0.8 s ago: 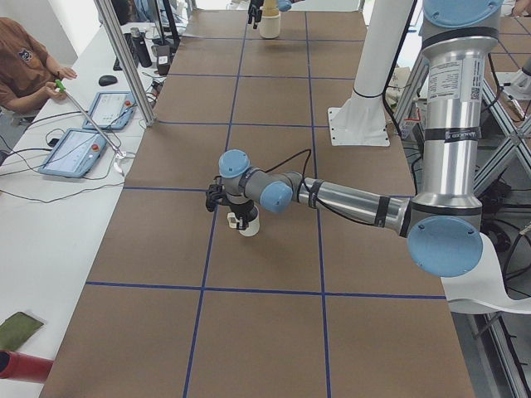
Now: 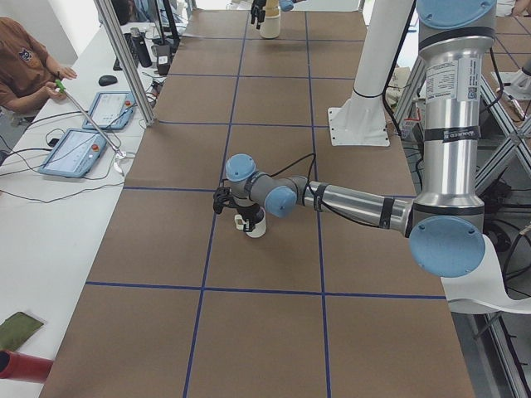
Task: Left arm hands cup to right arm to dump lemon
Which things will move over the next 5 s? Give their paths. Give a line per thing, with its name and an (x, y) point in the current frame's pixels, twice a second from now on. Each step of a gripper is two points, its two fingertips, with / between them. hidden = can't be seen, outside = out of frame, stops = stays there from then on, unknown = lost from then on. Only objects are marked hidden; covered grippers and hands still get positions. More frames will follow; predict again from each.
robot's left gripper: (253, 227)/(253, 227) (254, 228)/(254, 227) (253, 225)/(254, 217) (239, 232)/(245, 210) (228, 261)/(234, 235) (220, 269)/(226, 242) (216, 270)/(222, 242) (220, 274)/(228, 245) (229, 278)/(237, 250) (232, 281)/(240, 252) (239, 284)/(247, 255)
robot's right gripper: (258, 29)/(253, 24) (258, 30)/(253, 25) (258, 29)/(253, 24) (258, 23)/(253, 18) (263, 9)/(258, 3) (275, 10)/(269, 4) (277, 9)/(272, 4) stops

